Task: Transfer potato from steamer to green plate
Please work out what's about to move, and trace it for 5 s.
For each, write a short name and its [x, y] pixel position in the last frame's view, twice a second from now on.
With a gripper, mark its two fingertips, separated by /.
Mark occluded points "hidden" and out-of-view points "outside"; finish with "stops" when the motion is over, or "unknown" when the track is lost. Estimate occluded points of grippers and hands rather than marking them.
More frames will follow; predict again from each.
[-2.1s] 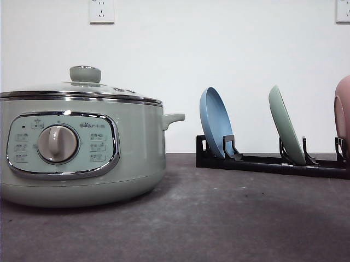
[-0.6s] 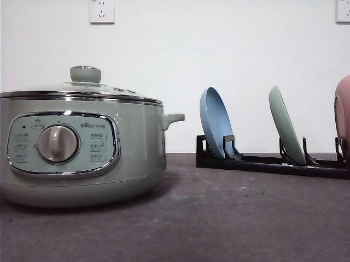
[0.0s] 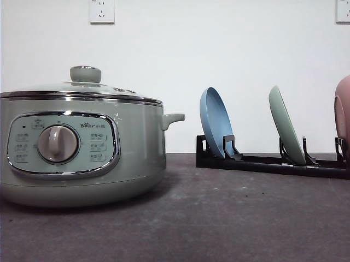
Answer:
green plate: [287, 126] [287, 126] [287, 126] [287, 126] [287, 126] [287, 126] [285, 122] [281, 72] [283, 34] [286, 39] [280, 108]
right gripper: outside outside outside [262, 53]/[292, 65] [259, 80]/[285, 89] [263, 93]/[279, 97] [267, 92]/[273, 92] [259, 41]/[265, 40] outside outside [252, 127]/[255, 118]

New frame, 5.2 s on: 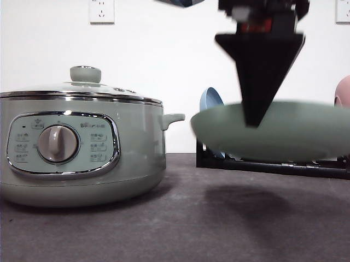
green plate: [278, 132] [270, 183] [269, 207] [269, 212] stops
left gripper: outside outside outside outside outside outside outside [51, 22]/[87, 4] [68, 65]/[103, 54] [71, 80]/[105, 76] [73, 80]/[100, 79]
right gripper: [252, 127]/[255, 118] [244, 191]/[247, 181] [234, 224]/[238, 212] [200, 140]/[216, 135] outside outside outside outside outside outside outside

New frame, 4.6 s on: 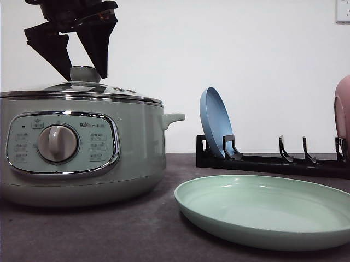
glass steamer lid: [81, 89] [81, 89] [81, 89] [59, 54] [27, 38] [8, 39] [5, 41] stops
left gripper: [71, 81]/[104, 78] [74, 80]/[99, 79] [74, 80]/[99, 79] [48, 40]/[74, 38] outside outside outside outside outside outside outside
right gripper: outside outside outside outside outside outside outside [106, 16]/[139, 25] [68, 72]/[105, 86] [64, 119]/[100, 128] [64, 128]/[99, 135]

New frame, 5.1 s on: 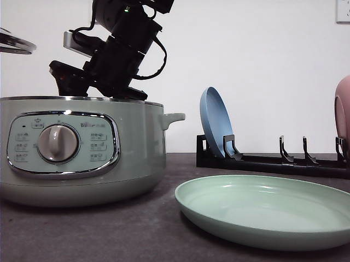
glass steamer lid: [5, 41] [5, 41] [5, 41] [6, 41] [8, 38] [11, 36] [13, 34] [14, 33] [16, 31] [27, 26] [56, 46]
orange-brown potato: hidden hidden hidden [111, 47] [179, 1] [220, 61] [262, 122] [269, 175] [268, 192] stops
right gripper: [64, 130]/[98, 136] [71, 145]/[97, 150] [72, 140]/[98, 144] [87, 49]/[120, 54] outside outside [241, 131]/[284, 130] [242, 175]/[286, 173] [234, 187]/[291, 188] [219, 112]/[275, 125] [233, 50]/[287, 69]

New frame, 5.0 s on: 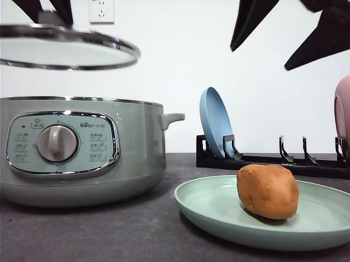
glass steamer lid: [55, 44] [75, 73] [80, 85] [82, 89] stops
left gripper: [42, 26]/[71, 25] [68, 59]/[94, 57] [73, 74]/[99, 72] [74, 80]/[101, 78] [71, 70]/[104, 66] [68, 63]/[106, 56] outside outside outside outside outside
right gripper: [232, 50]/[286, 69] [246, 50]/[302, 67] [248, 51]/[303, 67] [250, 53]/[306, 66] [251, 54]/[306, 67] [250, 55]/[305, 69] [238, 51]/[291, 79] [243, 54]/[284, 78] [254, 60]/[279, 75] [264, 66]/[273, 72] [266, 68]/[272, 71]

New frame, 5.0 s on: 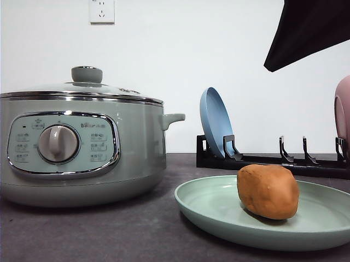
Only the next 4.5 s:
right gripper: [266, 68]/[272, 71] [266, 68]/[272, 71] [265, 67]/[271, 70] [265, 67]/[271, 70] [265, 67]/[271, 70] [283, 56]/[289, 60] [302, 46]/[308, 50] [321, 36]/[326, 40] outside outside

